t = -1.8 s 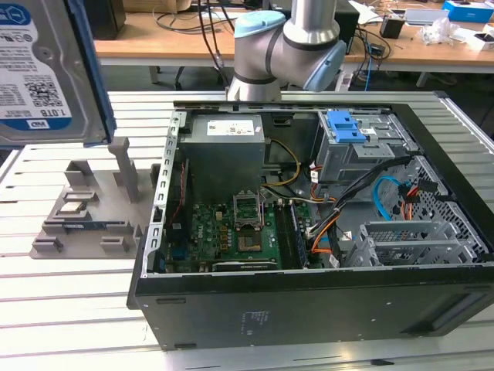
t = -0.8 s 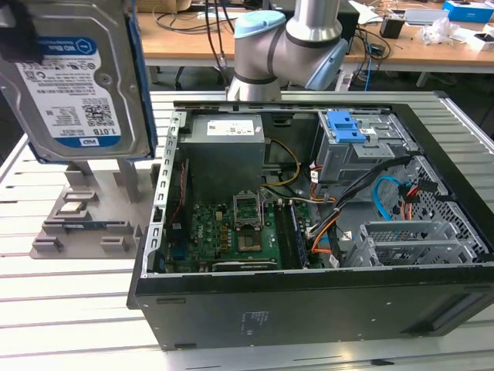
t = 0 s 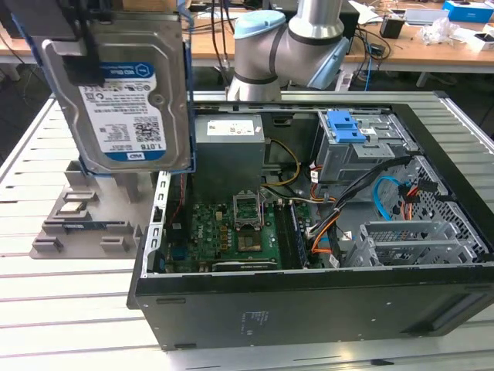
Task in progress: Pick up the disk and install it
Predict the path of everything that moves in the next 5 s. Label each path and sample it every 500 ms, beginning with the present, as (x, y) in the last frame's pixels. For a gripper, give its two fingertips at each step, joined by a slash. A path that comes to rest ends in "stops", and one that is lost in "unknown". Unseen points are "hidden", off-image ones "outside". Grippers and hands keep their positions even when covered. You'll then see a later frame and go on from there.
hard disk in blue caddy: (115, 95) (149, 107) (183, 118) (220, 126) (259, 132) (271, 132) (286, 132) (297, 132) (308, 132) (318, 133) (328, 133)
gripper: (107, 73)/(100, 89) (141, 87)/(138, 104) (169, 97)/(167, 115) (194, 106)/(194, 123) (236, 111)/(239, 128) (250, 111)/(253, 128) (266, 111)/(270, 128) (277, 111)/(282, 128) (288, 112)/(294, 128) (297, 112)/(304, 129) (307, 112)/(314, 129)

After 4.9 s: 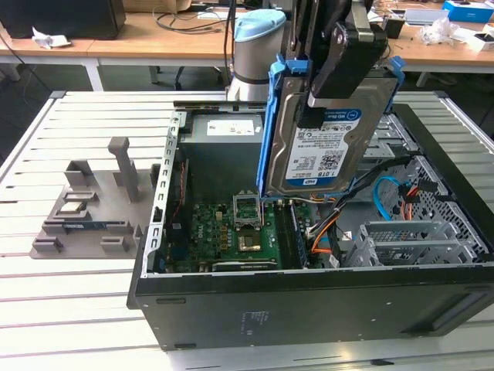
hard disk in blue caddy: (325, 133) (339, 133) (351, 135) (360, 138) (368, 141) (379, 147) (389, 153) (400, 160) (411, 166) (417, 168) (423, 169)
gripper: (305, 112)/(312, 129) (317, 112)/(325, 129) (333, 113)/(341, 129) (342, 114)/(351, 131) (350, 122)/(359, 139) (354, 133)/(364, 151) (358, 143)/(367, 162) (365, 144)/(375, 163) (383, 144)/(394, 164) (405, 144)/(416, 163) (414, 145)/(426, 164)

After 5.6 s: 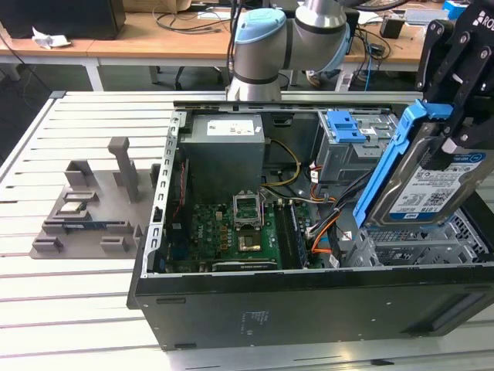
hard disk in blue caddy: (431, 171) (437, 173) (443, 174) (448, 175) (448, 175) (446, 174) (443, 181) (439, 188) (435, 196) (433, 201) (430, 205)
gripper: (419, 149)/(431, 168) (424, 152)/(437, 170) (436, 152)/(449, 171) (436, 152)/(449, 171) (436, 152)/(449, 171) (435, 151)/(447, 170) (431, 161)/(442, 180) (429, 166)/(439, 185) (424, 173)/(434, 192) (422, 177)/(432, 195) (418, 183)/(427, 201)

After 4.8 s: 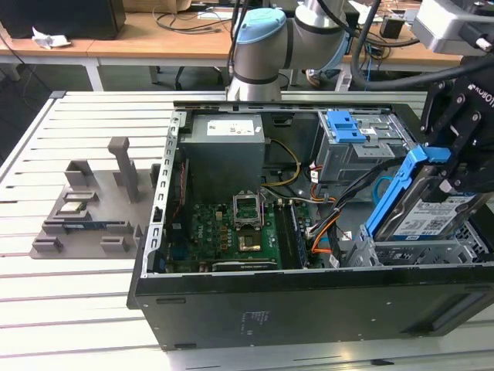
hard disk in blue caddy: (431, 203) (429, 209) (427, 212) (426, 214) (415, 229) (404, 244) stops
gripper: (419, 180)/(429, 199) (415, 186)/(425, 205) (413, 189)/(422, 208) (412, 191)/(421, 209) (412, 191)/(421, 210) (411, 189)/(422, 213) (413, 197)/(418, 207) (415, 202)/(415, 202) (415, 202)/(415, 203) (417, 202)/(417, 203) (425, 199)/(425, 200)

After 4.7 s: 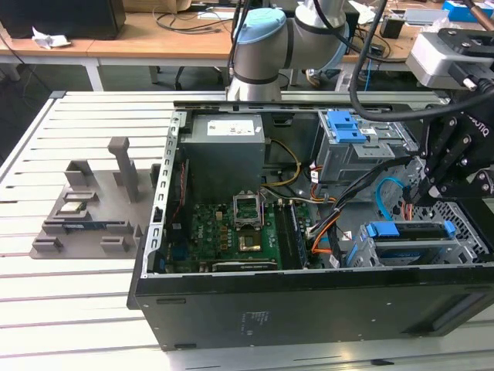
gripper: (420, 202)/(420, 202) (424, 197)/(424, 197) (428, 187)/(428, 187) (430, 180)/(430, 180) (431, 179)/(432, 179) (431, 179)/(432, 180) (428, 174)/(434, 185) (427, 174)/(433, 185) (425, 179)/(432, 189) stops

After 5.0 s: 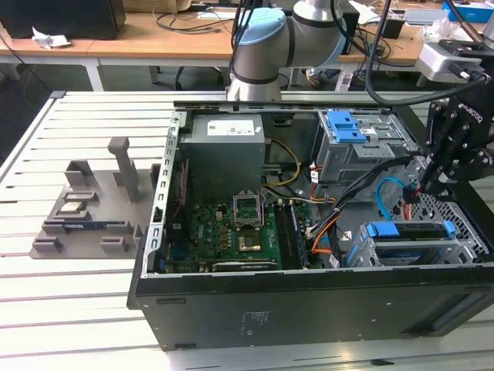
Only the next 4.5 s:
black power cable connector: (429, 187) (430, 192) (432, 198) (433, 203) (434, 208) (434, 211) (432, 213) (431, 216) (429, 218) (428, 219)
gripper: (426, 182)/(432, 192) (428, 185)/(430, 188) (428, 185)/(430, 189) (430, 196)/(433, 199) (434, 209)/(437, 213) (432, 212)/(435, 216) (430, 214)/(433, 218) (429, 216)/(432, 220) (428, 218)/(430, 222) (425, 219)/(427, 223)

